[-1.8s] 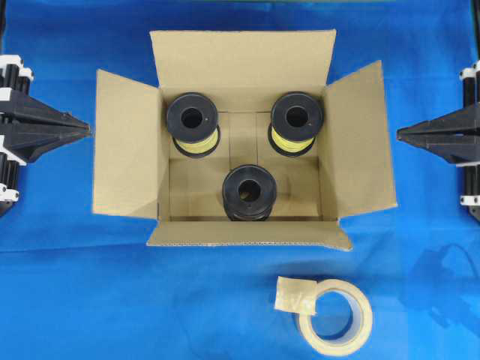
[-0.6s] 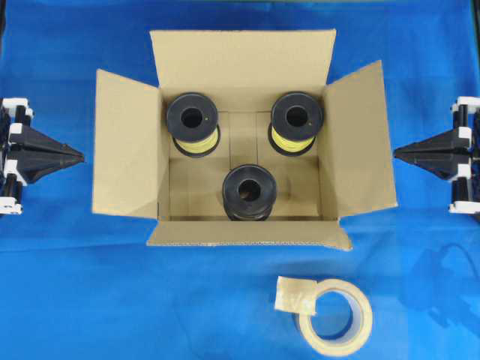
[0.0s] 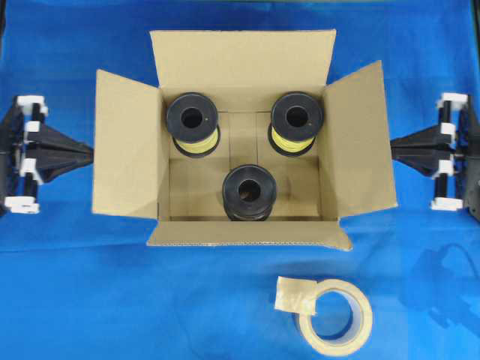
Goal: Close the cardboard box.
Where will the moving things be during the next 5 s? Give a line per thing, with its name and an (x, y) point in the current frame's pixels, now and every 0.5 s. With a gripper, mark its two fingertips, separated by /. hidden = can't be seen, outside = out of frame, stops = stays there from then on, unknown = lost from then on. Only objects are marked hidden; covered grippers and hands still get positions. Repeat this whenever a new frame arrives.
cardboard box: (245, 142) (245, 141) (246, 140) (246, 140) (246, 140) (246, 135) (246, 133) (246, 133) (246, 133) (246, 132) (246, 128)
robot's left gripper: (96, 156)/(96, 159) (170, 154)/(170, 158) (208, 149)/(208, 152) (218, 159)/(218, 162) (243, 141)/(244, 144) (277, 86)/(277, 90) (279, 88)/(279, 91) (278, 84)/(278, 87) stops
robot's right gripper: (382, 152)/(382, 146) (325, 151)/(325, 145) (294, 154)/(295, 148) (288, 160)/(288, 155) (286, 160)/(286, 154) (285, 160)/(286, 155) (286, 160)/(286, 155) (284, 163)/(285, 157) (305, 195)/(304, 188) (353, 299)/(349, 292) (331, 291)/(328, 285)

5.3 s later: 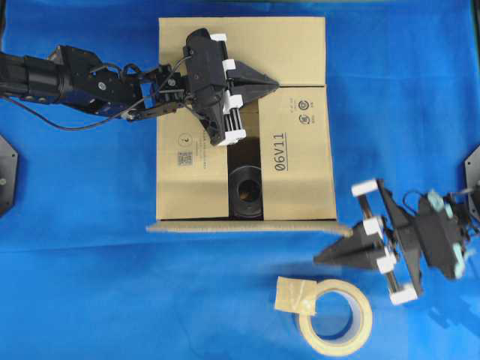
cardboard box: (246, 125) (246, 125) (246, 125) (246, 124) (246, 124) (246, 124) (246, 125) (246, 144) (246, 157) stops
robot's left gripper: (275, 85)/(276, 88) (275, 88)/(276, 91) (276, 90)/(276, 93) (275, 86)/(275, 89) (269, 21)/(270, 24) outside (241, 9)/(241, 12) (237, 44)/(238, 47) (222, 100)/(222, 103) (204, 124)/(204, 127) (200, 125)/(200, 128)
robot's right gripper: (322, 267)/(319, 261) (319, 200)/(318, 193) (309, 186)/(309, 180) (306, 185)/(306, 179) (306, 185)/(306, 179) (302, 185)/(302, 180) (301, 185)/(301, 180) (302, 185)/(302, 180) (301, 184)/(302, 179) (301, 181)/(301, 175) (299, 155)/(300, 150)

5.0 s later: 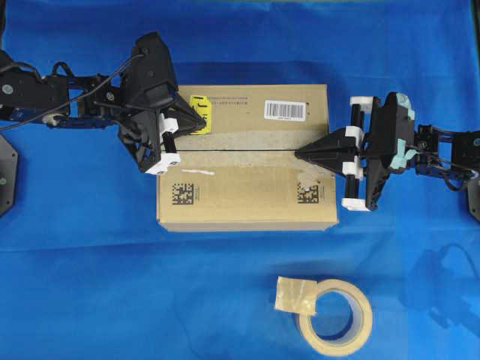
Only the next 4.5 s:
robot's left gripper: (200, 125)/(200, 128) (200, 132)/(201, 134) (190, 134)/(190, 137) (184, 145)/(184, 148) (185, 149)/(186, 152) (186, 154)/(186, 157) stops

